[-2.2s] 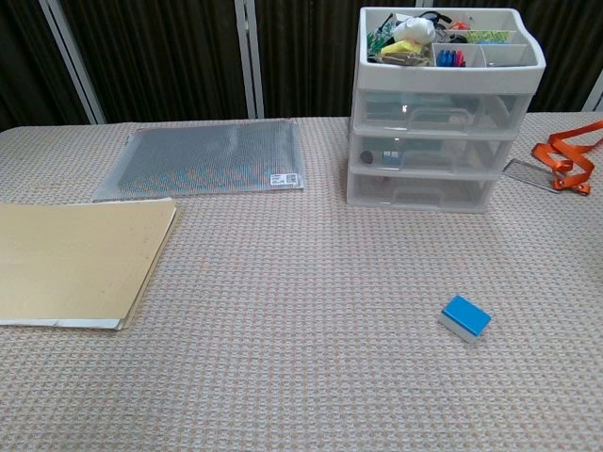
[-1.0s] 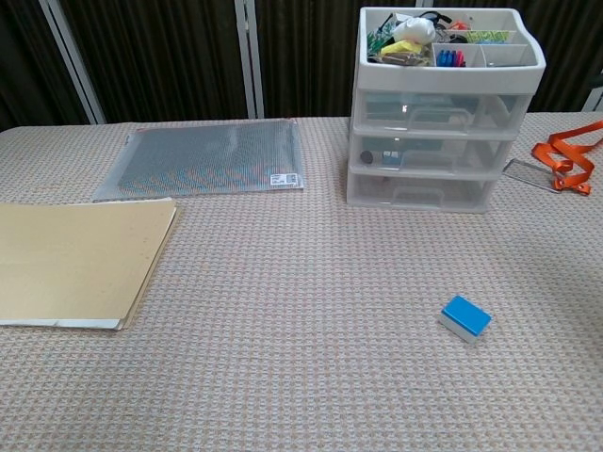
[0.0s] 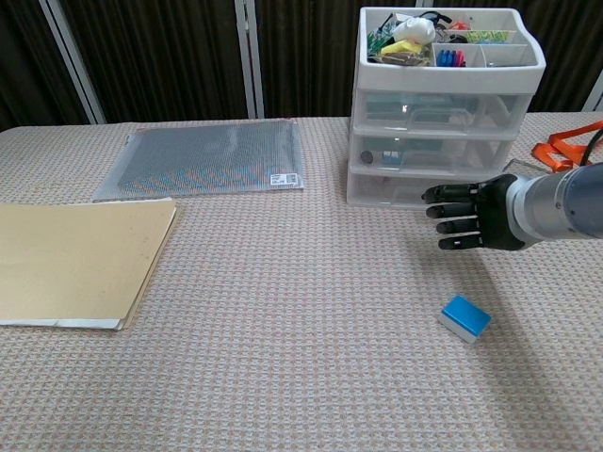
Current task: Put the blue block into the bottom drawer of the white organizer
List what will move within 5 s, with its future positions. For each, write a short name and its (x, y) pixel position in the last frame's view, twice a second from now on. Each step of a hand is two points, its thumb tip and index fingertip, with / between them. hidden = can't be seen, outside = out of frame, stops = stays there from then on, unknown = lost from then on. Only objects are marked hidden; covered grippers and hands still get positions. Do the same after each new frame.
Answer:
blue and white block: (464, 318) (464, 318) (464, 318) (464, 318) (464, 318) (464, 318) (464, 318) (472, 331) (478, 341) stops
translucent bottom drawer: (419, 185) (419, 185) (419, 185) (418, 184) (416, 184) (416, 190) (417, 204) (415, 219) (414, 228) stops
small white ball: hidden hidden hidden hidden hidden hidden (458, 197) (458, 211) stops
five-fingered robot hand: (427, 199)/(422, 197) (418, 204)/(414, 209) (407, 192)/(398, 198) (411, 191)/(403, 197) (403, 186)/(393, 192) (408, 197)/(395, 202) (411, 218)/(396, 219) (402, 232)/(387, 238) (401, 239)/(390, 249) (430, 226)/(421, 231) (495, 255)/(473, 221)

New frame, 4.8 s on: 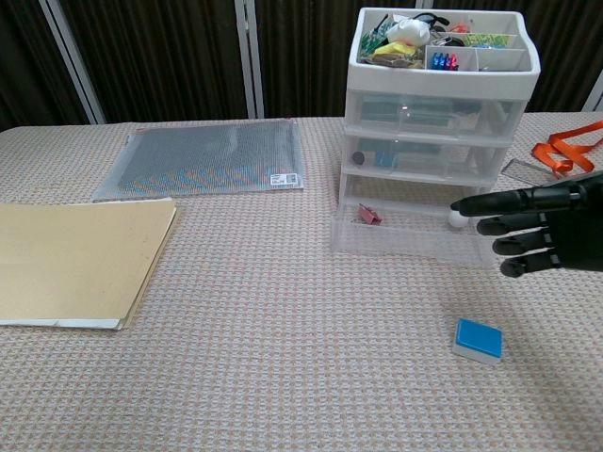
blue and white block: (478, 341) (478, 341) (478, 341) (477, 340) (471, 334) (463, 327) (455, 319) (468, 221) (456, 197) (426, 223) (414, 234)
small white ball: (458, 218) (457, 215) (463, 226) (473, 247) stops
five-fingered robot hand: (462, 210)/(451, 206) (526, 315)/(494, 248) (516, 374)/(489, 301) (496, 371)/(478, 306) (487, 351)/(476, 303) (476, 341)/(469, 304) (467, 333)/(462, 300) (479, 235)/(477, 204) (465, 208)/(466, 183) (465, 216)/(463, 178) (484, 234)/(448, 175)

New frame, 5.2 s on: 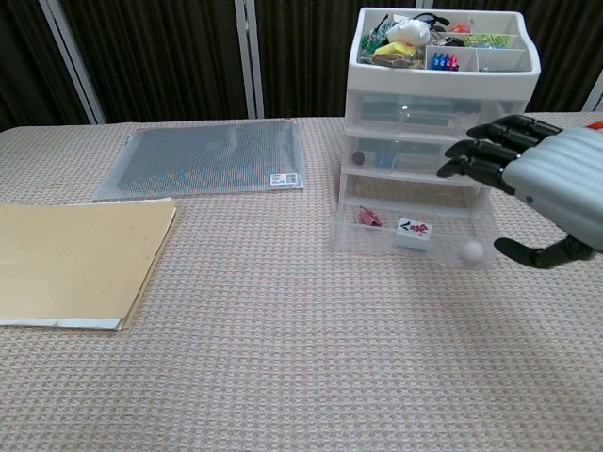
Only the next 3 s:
blue and white block: (414, 234) (414, 234) (414, 234) (412, 221) (413, 198) (413, 191) (413, 190)
translucent bottom drawer: (416, 227) (416, 227) (416, 227) (416, 215) (414, 195) (414, 189) (414, 188)
small white ball: (472, 251) hidden hidden hidden hidden hidden (464, 198)
five-fingered robot hand: (496, 243)/(438, 174) (487, 280)/(430, 263) (466, 280)/(415, 267) (468, 263)/(424, 252) (477, 243)/(439, 228) (482, 237)/(445, 220) (517, 224)/(459, 176)

